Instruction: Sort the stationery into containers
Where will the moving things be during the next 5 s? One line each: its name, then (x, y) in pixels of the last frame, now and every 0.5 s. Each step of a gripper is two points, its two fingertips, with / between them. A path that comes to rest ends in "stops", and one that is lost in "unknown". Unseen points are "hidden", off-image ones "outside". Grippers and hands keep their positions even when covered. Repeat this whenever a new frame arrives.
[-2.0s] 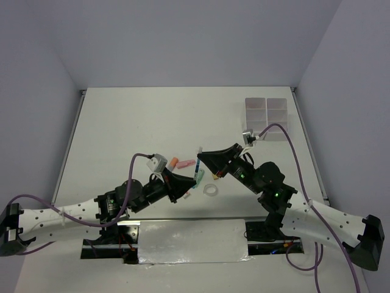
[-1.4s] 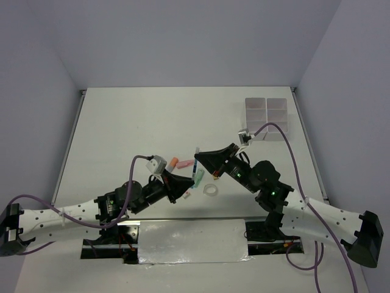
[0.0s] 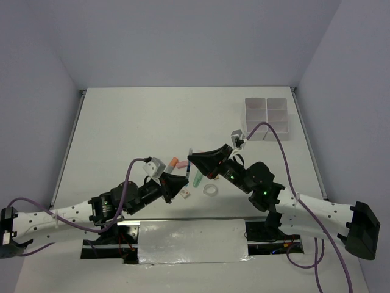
blue pen: (188, 167) (186, 168) (188, 160) (190, 157) (195, 157) (209, 143) (249, 109) hidden hidden hidden (250, 107)
robot's left gripper: (186, 177)/(187, 178) (185, 178)/(186, 179) (187, 169)/(188, 170) (190, 167)/(191, 168) (193, 172)/(194, 173) (178, 159)/(195, 170) (149, 163)/(169, 173) (149, 168)/(168, 179) (149, 170)/(168, 181) (149, 170)/(168, 182) (140, 169)/(161, 178)
robot's right gripper: (188, 157)/(189, 156) (184, 158)/(185, 157) (183, 173)/(190, 163) (189, 174)/(195, 164) (189, 157)/(190, 155) (213, 130)/(214, 130) (249, 102)/(250, 102) (253, 75)/(254, 75) (256, 84)/(257, 84) (253, 91)/(258, 90) (254, 89)/(272, 88)

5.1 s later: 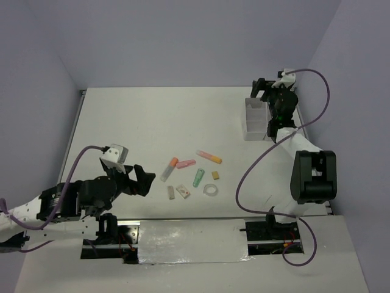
pink and yellow highlighter: (209, 157) (209, 157) (209, 157) (209, 157) (202, 153) (195, 150) (188, 146) (184, 150) (180, 154) (179, 154) (176, 148)
robot's left gripper: (133, 167)/(155, 173) (108, 161)/(133, 160) (125, 147)/(147, 143) (112, 155)/(134, 152) (120, 154)/(142, 153) (123, 154)/(144, 153) (152, 143)/(165, 140) (166, 144)/(176, 140) (172, 144)/(177, 142) (175, 143)/(177, 142) (164, 137)/(165, 137)
robot's right gripper: (254, 81)/(273, 82) (197, 125)/(213, 115) (203, 153)/(217, 141) (205, 161)/(217, 150) (209, 165)/(218, 157) (213, 160)/(216, 157) (196, 154)/(199, 151) (185, 159)/(188, 156) (181, 161)/(184, 157) (178, 163)/(188, 151) (187, 155)/(197, 148)

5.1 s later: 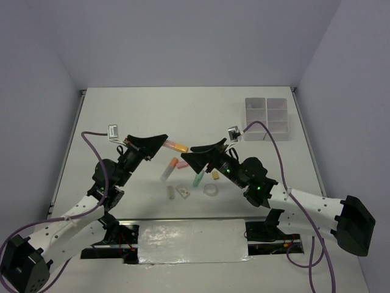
pink and yellow highlighter: (175, 146) (174, 141) (173, 141) (176, 141) (209, 124) (260, 101) (273, 100) (280, 100) (276, 103) (276, 106) (277, 107)
robot's left gripper: (165, 135)/(166, 134) (163, 130)/(163, 130) (162, 127)/(162, 128) (167, 129)/(171, 130) (151, 120)/(168, 124) (131, 151)/(152, 154) (136, 156)/(156, 162) (136, 156)/(157, 162) (137, 156)/(157, 162) (135, 155)/(155, 161) (142, 160)/(162, 164)
robot's right gripper: (182, 153)/(191, 147) (183, 143)/(186, 140) (181, 140)/(182, 140) (181, 141)/(182, 139) (206, 119)/(209, 117) (267, 102)/(271, 102) (276, 95)/(279, 96) (281, 96)/(285, 97) (274, 99)/(283, 100) (262, 96)/(283, 99) (219, 135)/(239, 134)

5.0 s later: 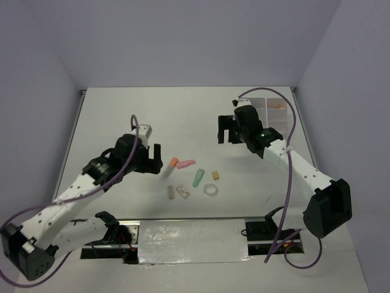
grey highlighter with orange cap: (169, 169) (169, 169) hidden (169, 151) (185, 150) (187, 151) hidden hidden hidden hidden hidden
robot's left gripper: (142, 160)/(162, 164) (154, 175)/(169, 176) (160, 171)/(164, 171) (163, 163)/(168, 164) (182, 160)/(186, 162) (184, 160)/(188, 163) (158, 149)/(179, 153) (132, 163)/(154, 169) (137, 163)/(158, 170) stops
robot's right gripper: (219, 135)/(239, 134) (222, 136)/(241, 133) (222, 139)/(241, 135) (214, 140)/(231, 137) (186, 142)/(198, 139) (184, 146)/(187, 145) (232, 105)/(236, 105) (278, 88)/(282, 88) (280, 82)/(284, 83) (282, 86)/(286, 86) (276, 88)/(290, 91)

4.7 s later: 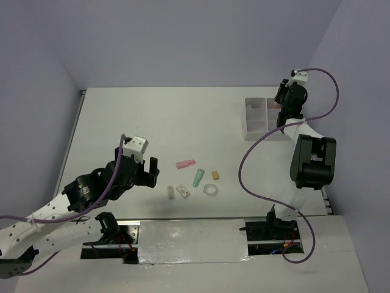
green translucent correction tape: (199, 178) (199, 178) (199, 178) (199, 178) (199, 178) hidden hidden (202, 159) stops
robot's left gripper: (136, 163)/(158, 170) (136, 163)/(158, 170) (139, 164)/(160, 170) (160, 168)/(180, 173) (188, 173)/(201, 178) (193, 178)/(201, 182) (192, 179)/(196, 181) (198, 163)/(202, 166) stops
robot's right gripper: (281, 88)/(285, 89) (274, 89)/(290, 93) (242, 92)/(261, 97) (228, 134)/(248, 136) (236, 142)/(257, 144) (236, 147)/(256, 148) (236, 147)/(255, 148) (209, 158)/(220, 157) (196, 163)/(205, 161) (204, 155)/(213, 153) (201, 151)/(209, 150)

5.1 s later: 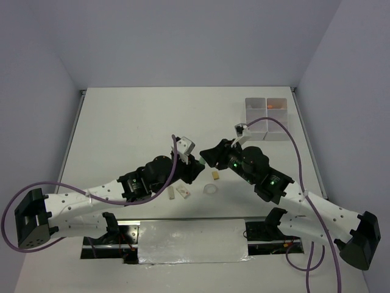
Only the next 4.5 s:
pink translucent correction tape: hidden (186, 164) (186, 164) (186, 164) (186, 164) (186, 164) (186, 164) (186, 164) hidden (199, 161)
robot's left gripper: (200, 163)/(204, 165) (191, 158)/(208, 169) (172, 161)/(192, 169) (161, 167)/(181, 174) (163, 166)/(183, 174) (164, 164)/(184, 172) (161, 159)/(181, 165) (177, 154)/(192, 164) (179, 161)/(189, 168) (180, 165)/(185, 168)
robot's right gripper: (201, 151)/(207, 151) (201, 150)/(203, 150) (244, 116)/(246, 116) (261, 102)/(263, 103) (261, 100)/(263, 101) (258, 100)/(265, 101) (254, 100)/(267, 102) (241, 107)/(253, 109) (240, 118)/(253, 117) (234, 121)/(247, 119)

